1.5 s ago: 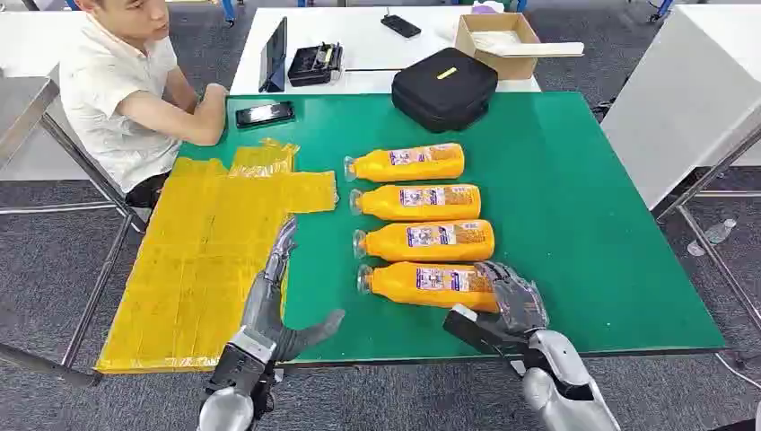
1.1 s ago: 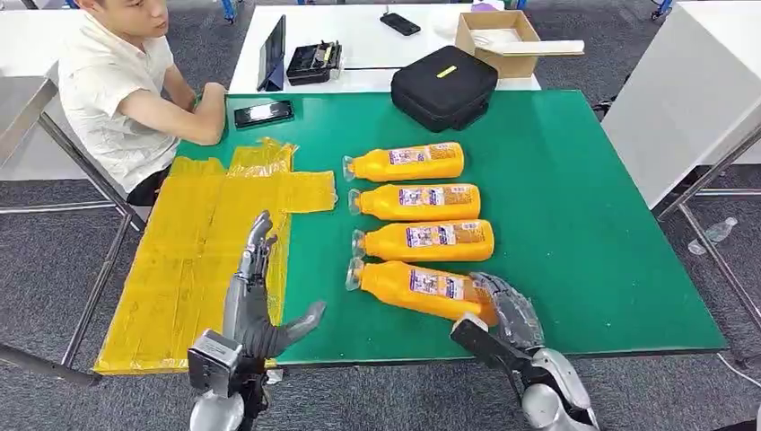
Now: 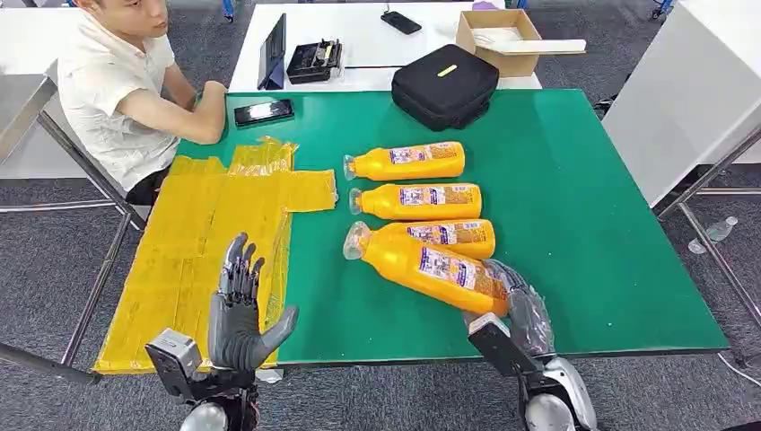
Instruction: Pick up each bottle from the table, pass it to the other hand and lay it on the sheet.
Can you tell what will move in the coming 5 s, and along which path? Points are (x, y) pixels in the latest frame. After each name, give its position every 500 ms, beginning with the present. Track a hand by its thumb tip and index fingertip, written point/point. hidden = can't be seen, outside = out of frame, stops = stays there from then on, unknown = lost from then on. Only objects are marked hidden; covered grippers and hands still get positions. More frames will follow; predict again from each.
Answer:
orange detergent bottle: (430, 268) (410, 256) (390, 244) (361, 243) (341, 238) (323, 242) (305, 246) (296, 249) stops
left robot hand: (294, 308)/(244, 235) (301, 310)/(273, 246) (309, 311)/(302, 257) (325, 305)/(303, 250) (339, 304)/(298, 236) (333, 297)/(301, 222) (328, 290)/(303, 208) (325, 286)/(304, 207) (323, 285)/(304, 216) (322, 285)/(303, 223) (322, 282)/(294, 225)
right robot hand: (467, 313)/(483, 261) (448, 301)/(462, 245) (429, 289)/(441, 229) (404, 287)/(419, 229) (385, 288)/(396, 227) (371, 291)/(380, 229) (358, 294)/(364, 230) (350, 297)/(357, 234) (347, 300)/(355, 239) (345, 302)/(353, 243) (355, 314)/(370, 243)

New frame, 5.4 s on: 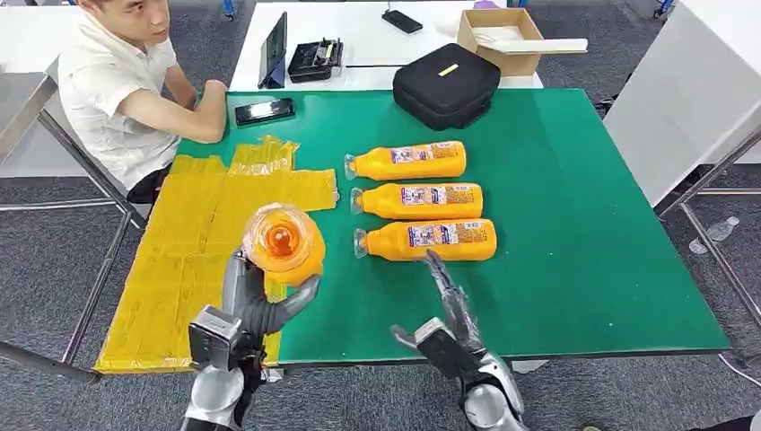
orange detergent bottle: (285, 246) (277, 243) (270, 248) (263, 251) (258, 251) (258, 252) (262, 254) (262, 254) (262, 254) (258, 241) (248, 211)
left robot hand: (317, 277)/(252, 242) (291, 273)/(275, 219) (279, 272)/(279, 222) (275, 271)/(275, 226) (273, 270)/(268, 224) (274, 268)/(270, 222) (278, 267)/(276, 218) (290, 266)/(279, 204) (302, 265)/(282, 191) (312, 266)/(285, 184) (319, 269)/(289, 187)
right robot hand: (394, 330)/(428, 251) (407, 316)/(441, 237) (405, 302)/(444, 227) (401, 296)/(442, 223) (399, 296)/(440, 223) (402, 295)/(442, 223) (410, 292)/(450, 222) (428, 289)/(462, 222) (445, 285)/(474, 221) (456, 281)/(481, 220) (459, 276)/(480, 219)
human hand: (207, 88)/(218, 92) (207, 88)/(218, 92) (207, 88)/(218, 92) (207, 88)/(218, 92) (208, 88)/(219, 92) (209, 89)/(219, 92) (222, 100)/(231, 105) (288, 154)/(288, 164) (354, 207)/(344, 224) (374, 228)/(358, 249) (325, 202)/(309, 222)

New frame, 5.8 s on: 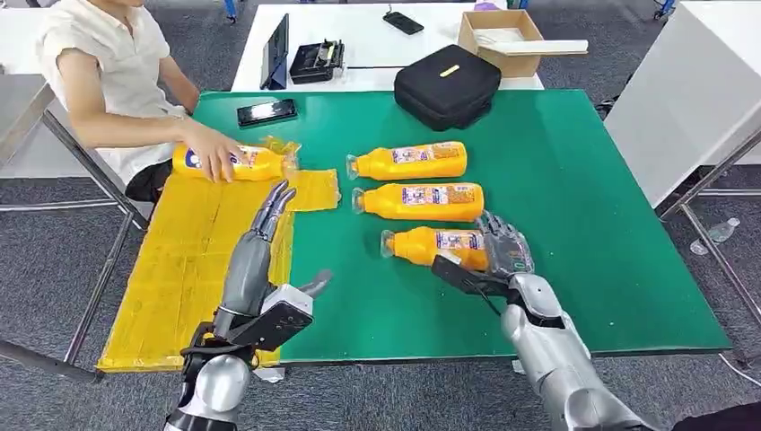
orange detergent bottle: (452, 248) (466, 246) (461, 245) (400, 246) (364, 251) (336, 259) (332, 260) (334, 254) (333, 250) (329, 249) (321, 254)
left robot hand: (329, 274)/(294, 191) (330, 271)/(288, 183) (332, 274)/(288, 189) (342, 294)/(305, 219) (348, 294)/(308, 231) (329, 281)/(289, 238) (305, 273)/(278, 236) (333, 286)/(292, 236) stops
right robot hand: (463, 268)/(479, 218) (484, 273)/(493, 226) (484, 279)/(488, 233) (425, 285)/(429, 233) (385, 295)/(390, 241) (358, 307)/(364, 247) (351, 306)/(358, 249) (349, 302)/(358, 247) (344, 300)/(356, 245) (339, 300)/(352, 245) (337, 302)/(346, 246)
human hand: (247, 158)/(231, 180) (216, 117)/(215, 130) (199, 83)/(210, 88) (215, 79)/(226, 83) stops

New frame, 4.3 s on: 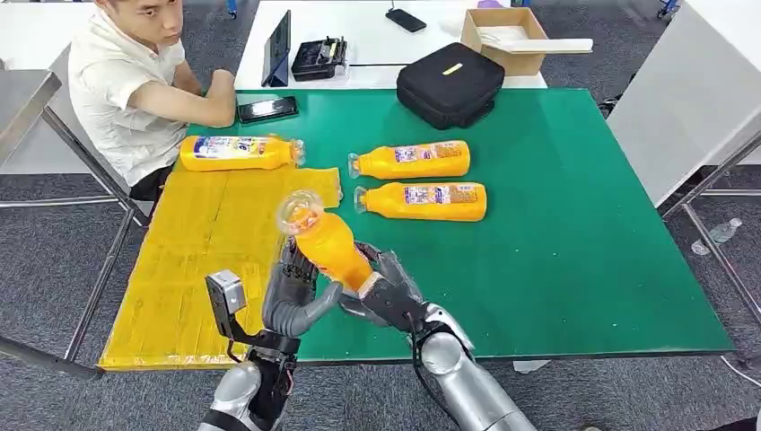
orange detergent bottle: (332, 248) (324, 252) (317, 254) (312, 255) (304, 248) (294, 241) (259, 222) (225, 227) (237, 246) (245, 261) (247, 265)
left robot hand: (339, 285)/(296, 233) (337, 284)/(296, 234) (337, 280)/(303, 230) (339, 274)/(315, 223) (331, 263)/(308, 225) (322, 260)/(297, 218) (285, 248)/(259, 194) (261, 247)/(253, 188) (270, 262)/(268, 212) (274, 276)/(279, 231) (274, 283)/(283, 233)
right robot hand: (340, 299)/(354, 244) (338, 301)/(348, 246) (334, 302)/(343, 247) (330, 301)/(339, 249) (322, 302)/(332, 241) (327, 309)/(336, 232) (364, 308)/(385, 238) (390, 289)/(425, 218) (388, 281)/(423, 211) (385, 276)/(419, 208) (384, 275)/(417, 208)

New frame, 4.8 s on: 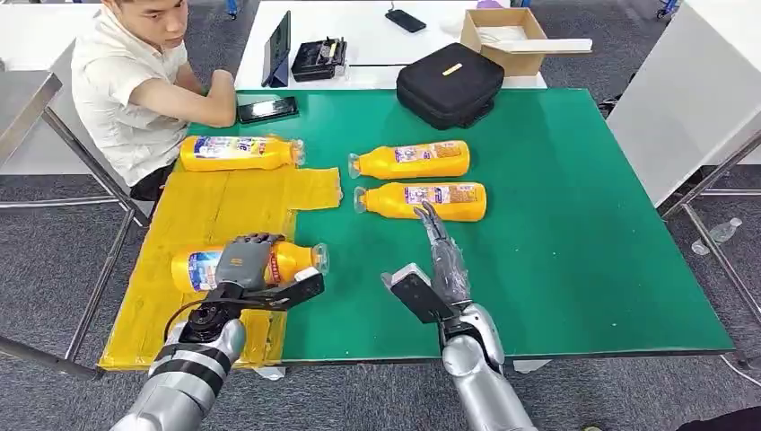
orange detergent bottle: (246, 265) (249, 264) (250, 262) (251, 260) (251, 260) (251, 260) (251, 260) (251, 260) (243, 226) (232, 191) (230, 187)
orange detergent bottle: (421, 201) (421, 201) (421, 201) (421, 201) (421, 201) (436, 219) (454, 243) (463, 256) (465, 256) (466, 251) (467, 243)
left robot hand: (272, 283)/(282, 237) (277, 283)/(285, 227) (283, 283)/(292, 224) (289, 282)/(299, 218) (319, 256)/(333, 195) (333, 276)/(316, 200) (340, 302)/(291, 211) (340, 301)/(292, 212) (343, 301)/(297, 215) (346, 303)/(301, 217) (350, 304)/(305, 218)
right robot hand: (384, 276)/(417, 208) (383, 274)/(416, 207) (384, 276)/(417, 210) (386, 277)/(418, 212) (391, 277)/(424, 212) (435, 274)/(472, 209) (480, 271)/(516, 206) (478, 277)/(503, 214) (477, 280)/(498, 221) (482, 274)/(505, 220) (491, 268)/(508, 221)
human hand: (215, 77)/(226, 82) (218, 80)/(228, 85) (218, 80)/(228, 85) (217, 79)/(228, 84) (201, 51)/(210, 47) (302, 136)/(298, 143) (411, 234)/(394, 254) (377, 246)/(367, 264) (296, 220)/(287, 238) (246, 118)/(246, 135) (193, 81)/(201, 90)

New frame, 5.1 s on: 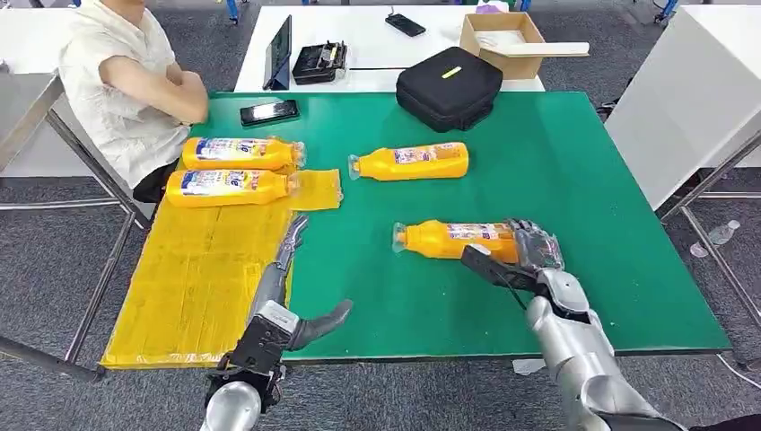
orange detergent bottle: (467, 242) (467, 239) (455, 237) (394, 240) (333, 242) (313, 257) (305, 266) (301, 267) (297, 265) (285, 245) (259, 239)
left robot hand: (351, 304)/(306, 218) (345, 300)/(299, 219) (342, 298)/(295, 222) (345, 302)/(303, 237) (348, 306)/(310, 251) (343, 296)/(302, 233) (332, 288)/(297, 225) (323, 277)/(299, 232) (323, 275)/(301, 236) (297, 276)/(293, 214) (283, 271)/(281, 210)
right robot hand: (492, 267)/(509, 221) (491, 268)/(507, 228) (479, 270)/(494, 232) (422, 275)/(436, 228) (365, 280)/(378, 224) (351, 293)/(359, 237) (344, 301)/(352, 245) (337, 308)/(347, 253) (323, 327)/(344, 254) (329, 333)/(353, 262) (366, 312)/(398, 249)
human hand: (181, 79)/(190, 86) (193, 81)/(203, 87) (202, 82)/(214, 88) stops

